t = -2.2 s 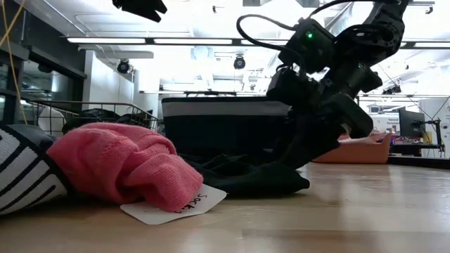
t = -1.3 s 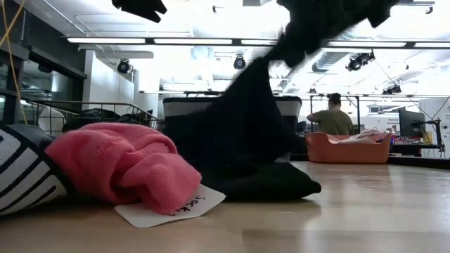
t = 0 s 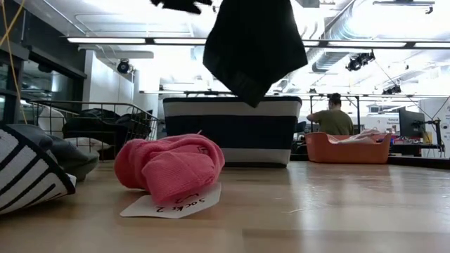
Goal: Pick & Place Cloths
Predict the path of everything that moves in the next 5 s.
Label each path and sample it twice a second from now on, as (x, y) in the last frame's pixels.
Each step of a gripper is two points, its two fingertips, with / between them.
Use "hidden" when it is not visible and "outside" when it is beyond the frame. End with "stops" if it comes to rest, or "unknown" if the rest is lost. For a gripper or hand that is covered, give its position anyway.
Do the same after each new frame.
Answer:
black garment: (255, 46) (263, 48) (272, 51) (278, 54) (273, 55) (262, 51) (259, 49) (253, 41) (250, 36) (253, 34) (255, 37)
robot's left gripper: (200, 15)/(209, 7) outside (254, 5)/outside (261, 31)/(268, 11) (264, 21)/(265, 20) (259, 8)/(259, 8) outside outside outside outside outside
robot's right gripper: outside outside outside outside outside outside outside outside outside/(246, 11) outside/(250, 0) (256, 9)/(257, 9)

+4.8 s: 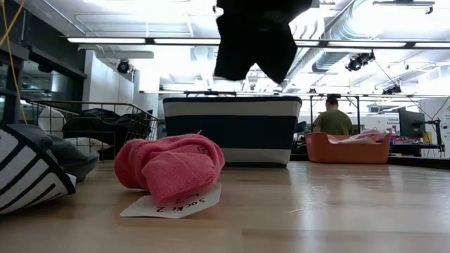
black garment: (257, 35) (251, 39) (252, 37) (252, 34) (248, 34) (246, 34) (245, 34) (236, 35) (199, 34) (153, 36) (124, 46)
robot's left gripper: outside outside outside outside outside outside outside (240, 1)/(241, 1) (209, 3)/(209, 3) (153, 10)/(153, 10) (130, 30)/(130, 30)
robot's right gripper: (254, 5)/(254, 5) outside outside outside outside outside outside outside outside outside outside

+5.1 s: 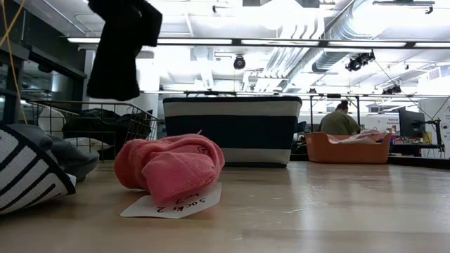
black garment: (121, 48) (104, 76) (102, 100) (100, 110) (97, 120) (98, 121) (98, 120) (98, 120) (97, 121) stops
robot's left gripper: (126, 33)/(126, 33) (109, 56)/(109, 56) (105, 89)/(105, 89) (98, 117)/(98, 117) (102, 130)/(103, 131) (95, 103)/(102, 104) (124, 89)/(125, 89) (115, 102)/(115, 102) (98, 123)/(98, 123) (108, 91)/(108, 91) (115, 119)/(115, 119)
robot's right gripper: outside outside outside outside outside outside outside outside/(281, 1) stops

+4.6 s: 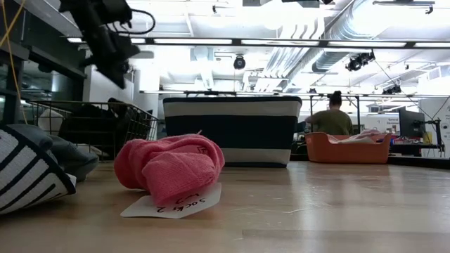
dark blue socks: hidden hidden hidden hidden hidden hidden hidden hidden hidden (31, 82) (94, 47)
robot's left gripper: (121, 89)/(121, 89) (111, 126)/(111, 126) (115, 106)/(115, 106) (101, 85)/(103, 78) (68, 65)/(59, 53) (19, 67)/outside outside outside outside (8, 65)/(7, 65) outside
robot's right gripper: outside/(281, 1) outside/(283, 4) outside/(283, 4) outside/(284, 6) outside/(285, 9) outside/(286, 11) outside/(285, 10) outside/(285, 11) outside/(285, 11) outside/(285, 11) (268, 4)/(275, 19)

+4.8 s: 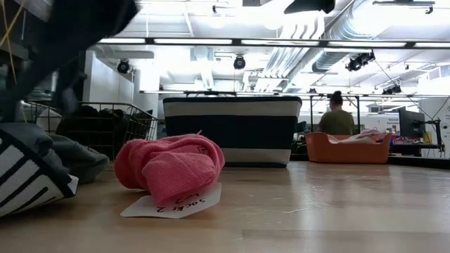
dark blue socks: (65, 48) (139, 46) (213, 44) (222, 45) (221, 42) (225, 46) (271, 45) (311, 53) (339, 76) (354, 98) (343, 116)
robot's left gripper: (87, 8)/(87, 8) outside (211, 1)/(211, 1) outside outside outside outside outside outside (200, 5)/outside (197, 9)/(198, 0)
robot's right gripper: outside/(284, 13) outside/(253, 11) outside outside/(228, 11) (230, 16)/(230, 18) (232, 23)/(232, 23) (266, 19)/(267, 19) (315, 41)/(315, 41) (349, 63)/(349, 63) (357, 84)/(357, 84) (343, 108)/(343, 108)

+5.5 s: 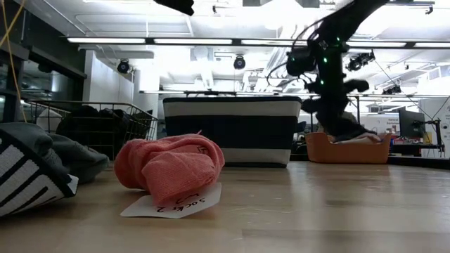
dark blue socks: (343, 126) (345, 131) (346, 134) stops
robot's left gripper: (192, 15)/(192, 6) (192, 16)/(191, 7) (192, 16)/(191, 7) (192, 16)/(191, 7) (192, 16)/(191, 7) (192, 16)/(191, 7) (189, 18)/(189, 10) (189, 19)/(188, 10) (187, 20)/(187, 12) (166, 44)/(165, 38) (150, 62)/(147, 53)
robot's right gripper: (336, 120)/(337, 120) (340, 141)/(340, 141) (332, 138)/(339, 136) (329, 120)/(341, 118) (341, 122)/(351, 118) (350, 136)/(361, 132) (348, 140)/(359, 137) (345, 115)/(356, 114) (328, 93)/(337, 94) (312, 63)/(313, 71) (316, 34)/(306, 48)

